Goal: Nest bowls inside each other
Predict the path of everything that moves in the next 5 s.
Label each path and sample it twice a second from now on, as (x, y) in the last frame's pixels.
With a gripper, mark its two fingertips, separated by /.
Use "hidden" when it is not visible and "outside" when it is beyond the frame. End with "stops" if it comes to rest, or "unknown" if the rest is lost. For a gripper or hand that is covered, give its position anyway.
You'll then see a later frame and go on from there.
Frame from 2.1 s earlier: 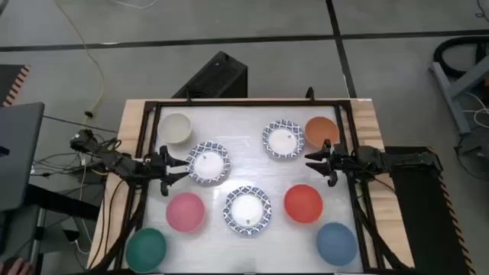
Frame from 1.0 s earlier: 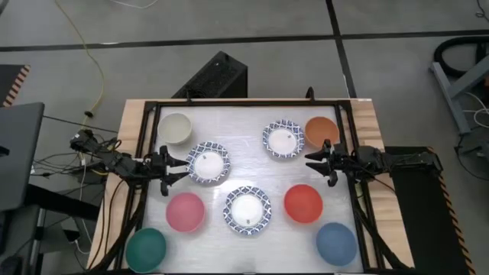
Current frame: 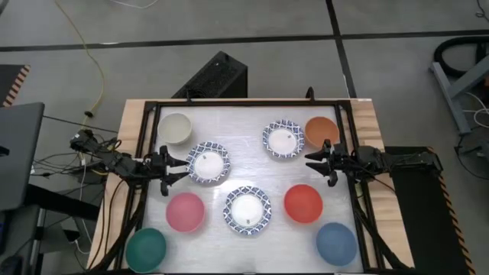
robot's left gripper: (188, 164)/(189, 173) (188, 164)/(189, 173) (188, 162)/(189, 171) (188, 160)/(189, 169) (187, 161)/(187, 170) (182, 153)/(184, 163) (187, 156)/(190, 167) (192, 168)/(194, 178) stops
robot's right gripper: (305, 164)/(304, 157) (305, 164)/(304, 157) (305, 164)/(304, 157) (305, 164)/(304, 157) (308, 157)/(307, 149) (308, 147)/(310, 139) (294, 152)/(297, 143) (274, 169)/(275, 159) (248, 188)/(248, 178) (246, 192)/(246, 183) (249, 193)/(250, 184)

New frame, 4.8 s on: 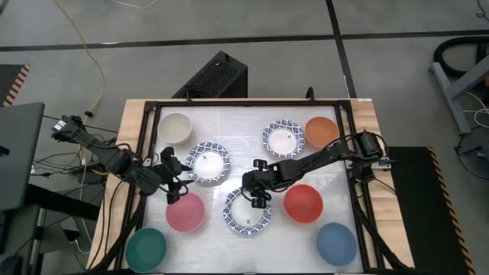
blue patterned paper plate: (247, 210) (246, 209) (246, 204) (255, 178) (279, 134) (283, 137) (285, 139) (284, 143) stops
robot's right gripper: (248, 191)/(249, 182) (251, 192)/(252, 186) (252, 187)/(252, 187) (263, 158)/(263, 158) (298, 125)/(298, 125) (299, 132)/(299, 132) (299, 135)/(300, 135) (296, 135)/(302, 132) (279, 136)/(284, 131) (248, 169)/(248, 158) (223, 179)/(222, 169)

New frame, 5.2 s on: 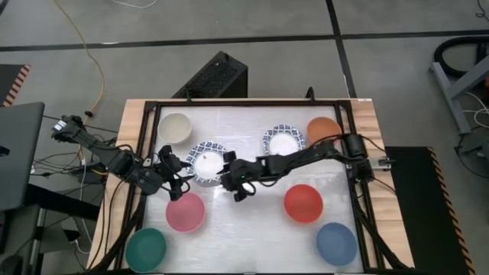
blue patterned paper plate: (208, 163) (207, 162) (207, 161) (225, 150) (255, 133) (287, 133) (283, 143) (283, 142) (283, 142) (285, 139) (286, 137)
robot's right gripper: (219, 183)/(217, 173) (218, 182)/(216, 174) (220, 175)/(219, 171) (225, 174)/(225, 174) (260, 151)/(260, 150) (284, 153)/(284, 152) (282, 157)/(282, 157) (282, 157)/(282, 156) (281, 159)/(283, 154) (282, 154)/(284, 150) (283, 152)/(283, 152)

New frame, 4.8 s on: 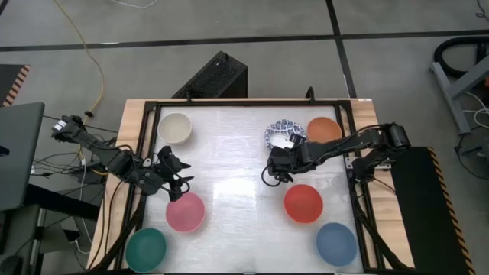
robot's left gripper: (192, 167)/(194, 176) (192, 167)/(194, 176) (192, 166)/(194, 176) (192, 166)/(194, 176) (192, 166)/(194, 176) (192, 166)/(194, 176) (190, 160)/(194, 169) (187, 155)/(192, 162) (181, 140)/(187, 146) (181, 138)/(186, 145) (183, 143)/(186, 149)
robot's right gripper: (283, 153)/(283, 153) (286, 151)/(286, 151) (285, 151)/(285, 150) (286, 151)/(286, 151) (284, 154)/(285, 152) (280, 158)/(282, 153) (272, 165)/(273, 160) (271, 170)/(273, 164) stops

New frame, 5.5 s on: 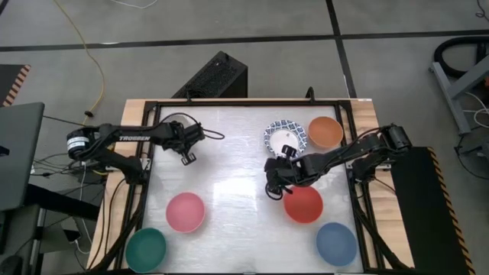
white bowl: (176, 129) (192, 128) (207, 133) (210, 129) (220, 129) (230, 128) (235, 127) (235, 127) (235, 127) (237, 128) (238, 130)
robot's left gripper: (184, 144)/(184, 144) (197, 145)/(197, 145) (211, 146)/(211, 146) (211, 138)/(211, 138) (219, 136)/(219, 136) (226, 134)/(226, 134) (230, 132)/(230, 132) (230, 132)/(230, 132) (230, 132)/(230, 132) (231, 133)/(231, 133) (235, 134)/(233, 135)
robot's right gripper: (269, 168)/(271, 163) (263, 154)/(267, 149) (257, 144)/(261, 139) (243, 140)/(247, 134) (241, 134)/(246, 128) (243, 129)/(247, 123) (243, 127)/(247, 121) (247, 127)/(252, 121) (247, 120)/(256, 111) (251, 118)/(253, 115) (252, 118)/(253, 117)

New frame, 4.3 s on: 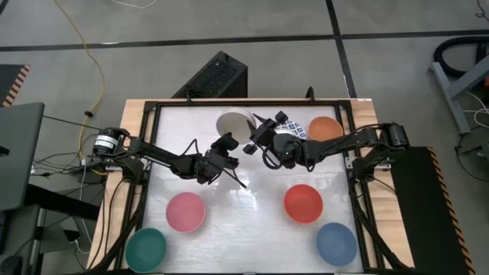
white bowl: (236, 127) (238, 129) (239, 132) (241, 133) (247, 131) (265, 126) (283, 126) (285, 136) stops
robot's left gripper: (230, 132)/(230, 132) (233, 134)/(233, 134) (236, 134)/(233, 136) (236, 139)/(231, 142) (231, 152)/(232, 157) (200, 136)/(207, 148) (191, 144)/(194, 157) stops
robot's right gripper: (249, 118)/(255, 112) (253, 117)/(253, 117) (251, 119)/(252, 119) (254, 119)/(254, 118) (255, 116)/(256, 115) (273, 111)/(273, 111) (291, 117)/(291, 117) (293, 125)/(294, 125) stops

